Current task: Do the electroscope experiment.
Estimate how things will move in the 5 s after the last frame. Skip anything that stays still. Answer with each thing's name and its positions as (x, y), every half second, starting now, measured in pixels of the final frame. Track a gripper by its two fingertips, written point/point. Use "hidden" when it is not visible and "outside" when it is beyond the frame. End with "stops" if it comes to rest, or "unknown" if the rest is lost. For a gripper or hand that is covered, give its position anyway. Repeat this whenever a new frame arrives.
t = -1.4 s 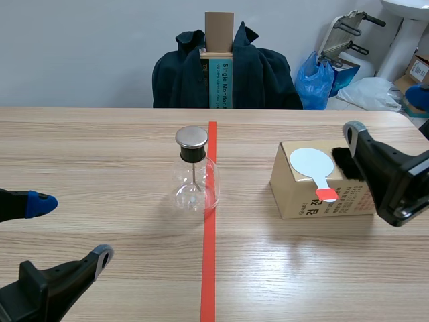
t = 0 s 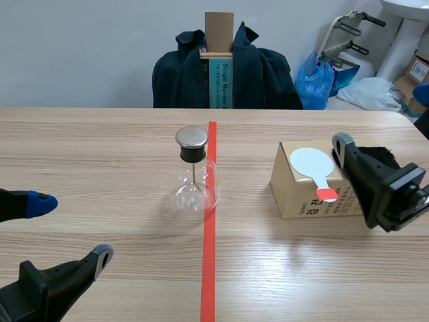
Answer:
white paddle with red-taped handle: (314, 170) (314, 170) (314, 170) (314, 170) (314, 170) (314, 170) (314, 170) (314, 170) (315, 167) (339, 121) hidden
robot's left gripper: (48, 208)/(99, 248) (48, 208)/(99, 248) (48, 207)/(99, 247) (48, 207)/(99, 247) (48, 207)/(99, 247) (48, 207)/(99, 247) (48, 207)/(99, 247) (48, 207)/(99, 247) (48, 207)/(99, 247) (48, 208)/(98, 248) (67, 200)/(70, 203)
robot's right gripper: (339, 135)/(414, 90) (328, 187)/(372, 94) (352, 226)/(377, 151) (337, 237)/(362, 180) (312, 214)/(332, 162) (316, 206)/(335, 155) (319, 206)/(335, 155) (322, 193)/(328, 171) (324, 183)/(324, 182) (339, 154)/(340, 153) outside

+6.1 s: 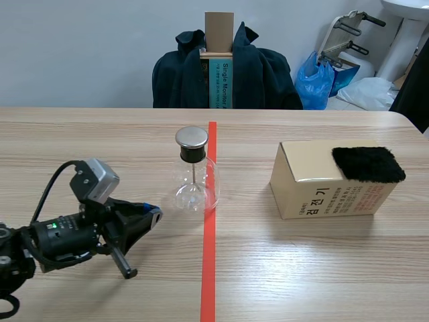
white paddle with red-taped handle: hidden hidden (231, 97) (225, 111) (207, 125) (213, 124) (225, 120) (246, 114) (233, 119) (212, 125) (221, 122)
robot's left gripper: (155, 213)/(155, 213) (162, 206)/(162, 206) stops
robot's right gripper: outside (339, 1)/outside (253, 104)/(253, 103) (244, 128)/(244, 127) (230, 140)/(230, 139) (222, 147)/(222, 146) (238, 137)/(239, 136) (265, 128)/(265, 127) (252, 131)/(253, 130) (227, 145)/(227, 144) (225, 146)/(225, 145)

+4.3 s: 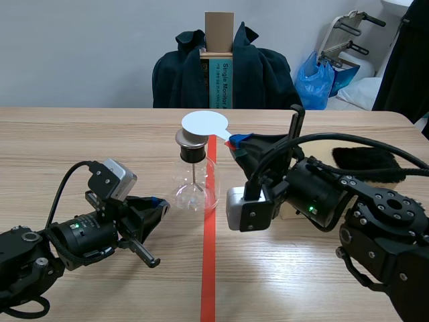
white paddle with red-taped handle: (208, 127) (218, 123) (227, 119) (250, 105) hidden hidden hidden (409, 116) (387, 163) (366, 166) (357, 169)
robot's left gripper: (161, 205)/(161, 205) (161, 205)/(161, 205) (161, 205)/(161, 205) (161, 205)/(161, 205) (161, 205)/(161, 205) (161, 205)/(161, 205) (161, 205)/(161, 205) (132, 194)/(147, 210) (89, 189)/(123, 244) (82, 194)/(116, 253) (82, 193)/(116, 252)
robot's right gripper: (232, 141)/(233, 140) (225, 146)/(225, 145) (241, 137)/(241, 136) (268, 127)/(268, 126) (298, 71)/(299, 70) outside outside outside (404, 167)/(405, 167) (388, 190)/(388, 190) (386, 196)/(386, 195)

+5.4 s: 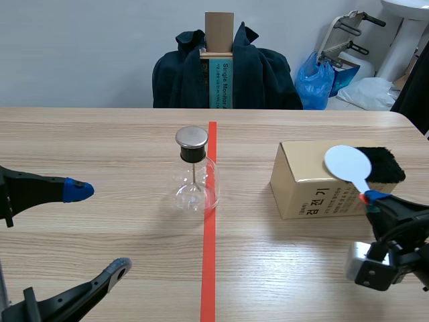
white paddle with red-taped handle: (351, 170) (363, 167) (345, 168) (387, 165) (377, 164) (383, 129) hidden hidden hidden hidden (234, 90)
robot's left gripper: (83, 195)/(116, 256) (83, 194)/(116, 255) (83, 194)/(116, 254) (83, 196)/(116, 257) (83, 196)/(116, 257) (83, 196)/(116, 257) (83, 202)/(115, 262) (103, 220)/(103, 220) (139, 203)/(139, 203) (161, 198)/(161, 198) (159, 196)/(159, 196)
robot's right gripper: (366, 196)/(367, 196) (396, 192)/(396, 191) (363, 194)/(364, 193) (378, 193)/(379, 193) (378, 192)/(378, 191) (380, 175)/(380, 174) outside outside outside outside (242, 130)/(242, 129)

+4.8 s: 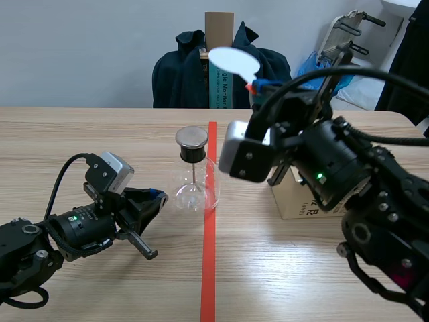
white paddle with red-taped handle: (238, 66) (228, 125) (207, 132) (199, 137) (218, 123) (243, 112) (244, 122) (229, 125) (223, 127) (216, 129) (249, 121)
robot's right gripper: (253, 90)/(253, 89) (244, 143)/(244, 142) (228, 150)/(228, 149) (221, 154)/(221, 153) (228, 149)/(228, 148) (254, 128)/(254, 128) (262, 140)/(262, 139) (230, 146)/(230, 146) (222, 152)/(222, 151) (225, 149)/(225, 148) (262, 135)/(262, 135)

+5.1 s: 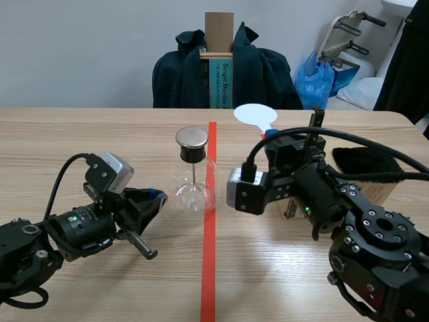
white paddle with red-taped handle: (257, 119) (252, 120) (236, 125) (219, 130) (206, 134) (206, 134) (206, 134) (219, 129) (240, 123) (251, 120) (233, 123)
robot's right gripper: (267, 134)/(267, 133) (263, 135)/(263, 134) (226, 149)/(226, 148) (224, 150)/(225, 149) (224, 150)/(225, 149) (224, 150)/(225, 149) (224, 150)/(225, 149) (225, 150)/(225, 149) (255, 137)/(255, 136) (266, 134)/(266, 134) (236, 144)/(236, 143)

